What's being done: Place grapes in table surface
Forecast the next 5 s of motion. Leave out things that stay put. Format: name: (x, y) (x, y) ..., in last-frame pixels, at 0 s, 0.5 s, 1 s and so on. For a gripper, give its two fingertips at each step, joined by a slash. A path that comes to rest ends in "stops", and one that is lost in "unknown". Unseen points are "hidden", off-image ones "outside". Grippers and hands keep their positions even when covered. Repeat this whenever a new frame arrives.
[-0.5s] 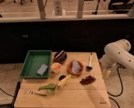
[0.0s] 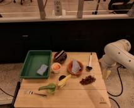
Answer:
robot's right gripper: (105, 78)/(101, 63) (105, 78)/(101, 63) (105, 78)/(101, 63) (102, 81)/(97, 66) (101, 81)/(95, 67) (100, 82)/(93, 68) (99, 83)/(91, 69) (98, 83)/(90, 71) (96, 84)/(88, 72) (96, 85)/(87, 73) (96, 85)/(87, 73)

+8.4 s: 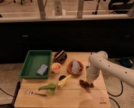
bunch of dark red grapes: (86, 84) (87, 81) (87, 78) (86, 77) (86, 76) (86, 76) (86, 76) (86, 76) (86, 76) (85, 76) (87, 79)
robot's right gripper: (89, 83)/(88, 82) (88, 77)/(87, 77) (88, 75)/(87, 74) (88, 75)/(87, 74) (92, 78)/(85, 72) (96, 81)/(84, 70) (96, 83)/(85, 72) (96, 84)/(85, 73) (95, 86)/(85, 75) (91, 85)/(86, 79) (89, 82)/(89, 81)

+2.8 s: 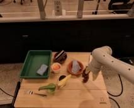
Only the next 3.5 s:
bunch of dark red grapes: (86, 76) (86, 76) (86, 76) (85, 76) (86, 77) (87, 79) (87, 78) (86, 76)
robot's right gripper: (96, 82)/(85, 71) (96, 84)/(85, 73) (96, 85)/(86, 74) (93, 85)/(85, 77) (89, 82)/(88, 81) (89, 83)/(89, 82) (89, 82)/(89, 81) (88, 77)/(88, 76)

